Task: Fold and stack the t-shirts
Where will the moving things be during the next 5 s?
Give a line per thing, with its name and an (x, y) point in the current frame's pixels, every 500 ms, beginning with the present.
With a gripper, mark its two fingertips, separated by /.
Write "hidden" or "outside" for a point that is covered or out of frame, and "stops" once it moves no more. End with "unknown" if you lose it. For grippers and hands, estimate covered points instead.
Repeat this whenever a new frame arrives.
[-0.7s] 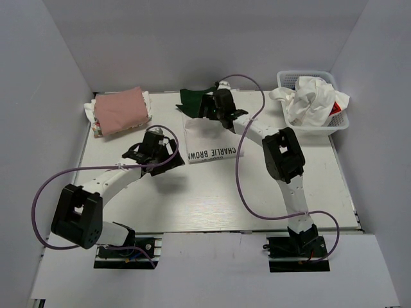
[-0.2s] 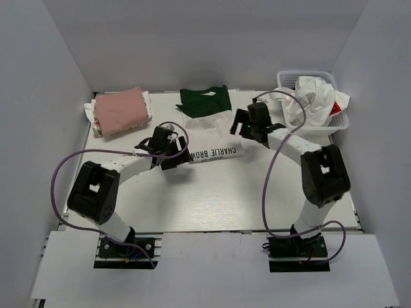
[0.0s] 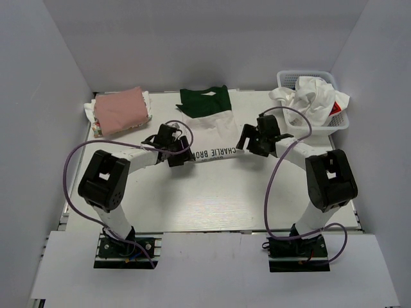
white and green Charlie Brown t-shirt: (209, 126) (210, 130) (214, 144) (217, 149) (215, 142) (208, 140) stops
robot's left gripper: (184, 163)/(195, 159) (196, 161)/(196, 161) (201, 174)/(201, 174) (198, 151)/(198, 151) (187, 129)/(187, 129) (181, 128)/(181, 128) (168, 125)/(183, 115) (186, 131)/(199, 122) (182, 125)/(195, 115) (180, 122)/(194, 114) (176, 125)/(191, 117)
robot's right gripper: (237, 147)/(253, 152) (239, 155)/(239, 155) (252, 165)/(252, 165) (253, 138)/(253, 138) (237, 114)/(237, 114) (224, 116)/(227, 117) (221, 113)/(236, 114) (214, 142)/(224, 144) (217, 140)/(228, 144) (209, 104)/(219, 107) (209, 113)/(220, 118)

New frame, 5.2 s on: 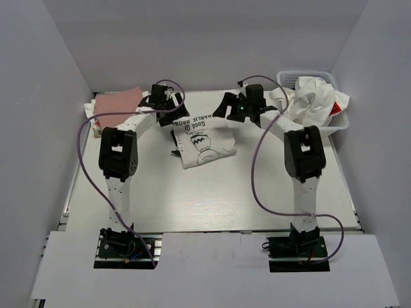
white and green Charlie Brown t-shirt: (205, 141) (206, 140) (208, 137) (188, 128) (155, 101) (137, 95) (126, 103) (122, 104) (119, 106) (120, 106) (123, 104)
robot's left gripper: (173, 122)/(189, 115) (170, 152)/(186, 145) (189, 144)/(189, 144) (171, 122)/(172, 122) (144, 86)/(144, 86) (121, 73)/(121, 74) (101, 102)/(101, 102) (97, 100)/(97, 100) (80, 100)/(99, 94) (101, 93)/(118, 85) (111, 113)/(126, 105)
robot's right gripper: (213, 115)/(226, 118) (230, 140)/(245, 141) (241, 138)/(258, 140) (249, 137)/(268, 139) (254, 144)/(273, 147) (253, 145)/(272, 148) (253, 145)/(272, 148) (252, 146)/(271, 148) (251, 146)/(270, 148) (249, 148)/(267, 150) (246, 150)/(265, 152)

